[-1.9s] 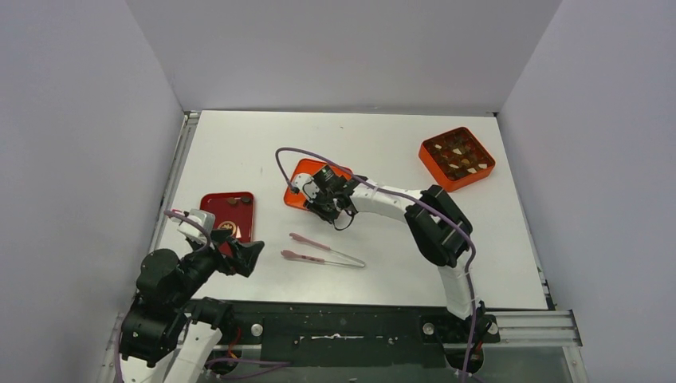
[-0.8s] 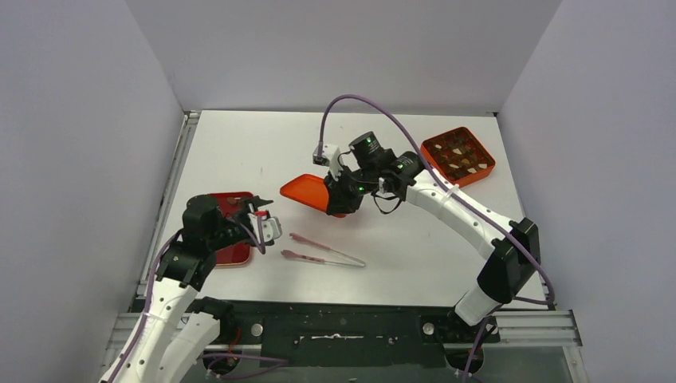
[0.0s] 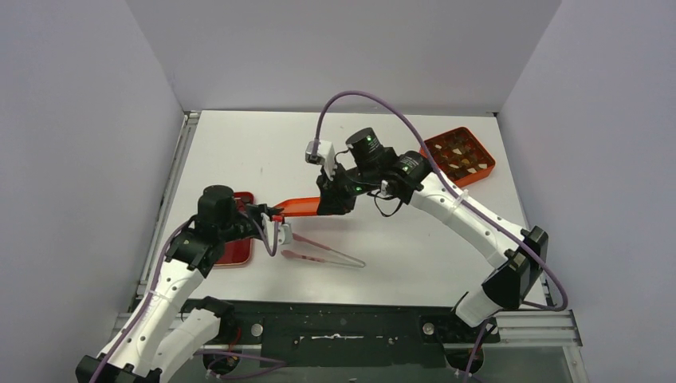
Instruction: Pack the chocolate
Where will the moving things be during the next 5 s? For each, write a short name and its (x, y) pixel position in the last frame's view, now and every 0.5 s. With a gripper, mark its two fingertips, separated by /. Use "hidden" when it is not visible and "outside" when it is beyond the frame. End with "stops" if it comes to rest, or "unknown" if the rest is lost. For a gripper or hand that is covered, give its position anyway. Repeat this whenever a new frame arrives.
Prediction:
orange square lid: (306, 207) (302, 185) (294, 186) (290, 188) (291, 190) (290, 190) (294, 192) (297, 189) (305, 175) (316, 150) (327, 139)
orange box of chocolates: (456, 159) (456, 159) (456, 159) (455, 158) (453, 157) (453, 156) (448, 156) (423, 162) (398, 168) stops
robot's left gripper: (284, 209)/(284, 210) (275, 200)/(276, 202) (272, 204)/(273, 205) (273, 207)/(274, 208) (277, 209)/(278, 210) (277, 210)/(278, 210) (280, 209)/(281, 209) (282, 205)/(283, 205) (291, 194)/(292, 194) (298, 173)/(298, 173) (297, 166)/(297, 166)
robot's right gripper: (316, 214)/(316, 213) (347, 165)/(369, 158) (418, 156)/(434, 163) (467, 177)/(475, 184) (458, 179)/(464, 185) (459, 172)/(465, 179) (452, 175)/(454, 177) (430, 183)/(431, 184) (409, 186)/(419, 190) (371, 150)/(375, 155) (341, 149)/(340, 150)

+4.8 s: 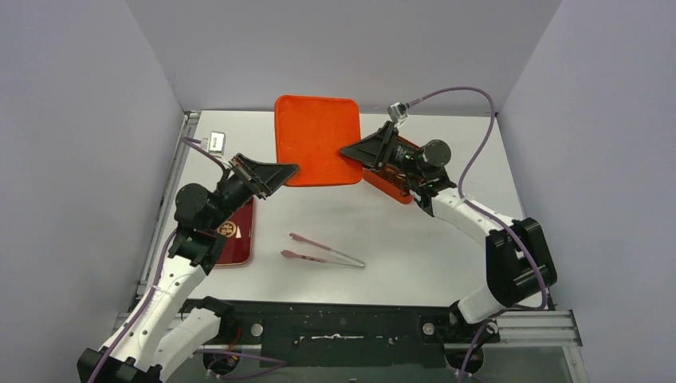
orange square lid: (318, 141) (345, 135) (373, 129) (383, 139) (394, 149) (397, 153) (399, 158) (400, 162) (400, 163) (402, 164) (405, 166)
robot's left gripper: (297, 165)/(297, 165) (288, 171)/(293, 170) (287, 176)/(306, 173) (302, 165)/(322, 164) (338, 147)/(350, 146) (358, 151)/(369, 151) (365, 154)/(371, 154) (368, 156)/(373, 157) (370, 149)/(377, 150) (379, 158)/(383, 159) (376, 153)/(385, 154)
robot's right gripper: (341, 151)/(339, 153) (352, 139)/(352, 139) (387, 133)/(388, 134) (398, 142)/(398, 144) (404, 149)/(405, 150) (410, 159)/(411, 160) (412, 168)/(415, 174) (423, 183)/(430, 194) (421, 172)/(432, 185) (420, 179)/(425, 184) (428, 182)/(435, 187)

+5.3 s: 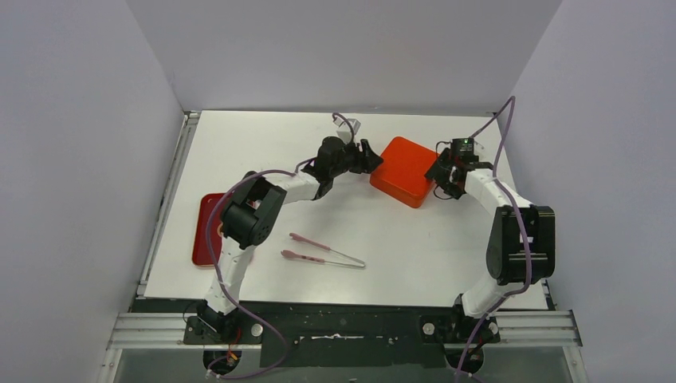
orange square lid: (407, 167) (407, 167) (400, 167) (390, 172) stops
orange box of chocolates: (406, 172) (406, 172) (399, 172) (390, 176) stops
robot's left gripper: (374, 154)/(384, 156) (400, 150)/(406, 152) (384, 150)/(394, 154) (347, 158)/(365, 161) (349, 161)/(366, 162) (359, 154)/(373, 155) (361, 156)/(374, 157) (365, 161)/(378, 163) (369, 164)/(381, 166) (340, 147)/(357, 150) (297, 175)/(326, 178)
robot's right gripper: (430, 180)/(444, 190) (423, 179)/(428, 184) (411, 184)/(414, 186) (403, 158)/(422, 166) (414, 162)/(432, 168) (413, 168)/(430, 175) (422, 177)/(431, 180) (418, 168)/(418, 168) (421, 179)/(421, 179) (388, 195)/(388, 195) (385, 201)/(388, 201)

